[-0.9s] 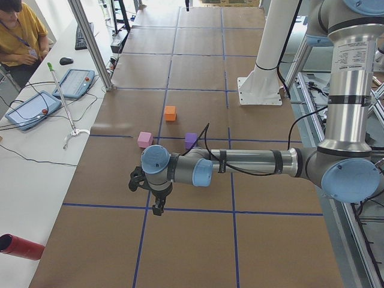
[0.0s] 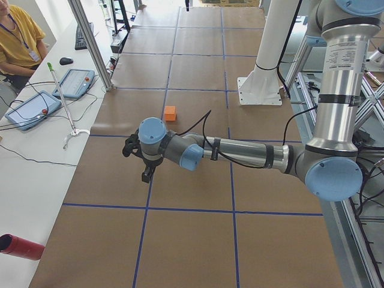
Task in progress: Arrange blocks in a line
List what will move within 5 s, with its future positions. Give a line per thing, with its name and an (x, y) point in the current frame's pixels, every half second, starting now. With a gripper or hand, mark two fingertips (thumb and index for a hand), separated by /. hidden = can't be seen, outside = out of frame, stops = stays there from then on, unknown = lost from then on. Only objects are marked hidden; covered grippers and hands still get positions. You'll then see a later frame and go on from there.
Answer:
orange cube: (170, 113) (170, 113) (170, 113) (169, 116) (167, 119) (165, 123) (164, 136) (164, 139) stops
left black gripper: (145, 182)/(148, 178) (154, 154)/(157, 150) (164, 126)/(165, 122) (167, 117)/(168, 112) (167, 122)/(167, 117) (167, 127)/(166, 121) (167, 142)/(165, 135) (166, 144)/(165, 137) (161, 146)/(161, 140) (153, 147)/(155, 142) (147, 173)/(150, 168)
human hand on the left: (35, 71)/(37, 74) outside outside outside outside (39, 60)/(41, 63) (37, 65)/(39, 68) (35, 69)/(38, 72) (35, 69)/(37, 71) (35, 66)/(38, 69) (36, 64)/(39, 66)

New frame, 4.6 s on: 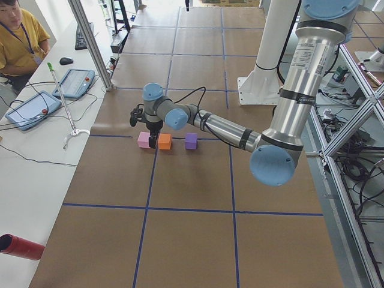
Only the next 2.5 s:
left black gripper: (152, 148)/(154, 143) (147, 177)/(149, 173) (141, 207)/(144, 202) (140, 211)/(143, 207) stops
human hand on the right: (43, 55)/(43, 59) (43, 54)/(43, 58) (43, 53)/(44, 57) (32, 59)/(32, 62) (20, 66)/(19, 69) (9, 71)/(7, 74)

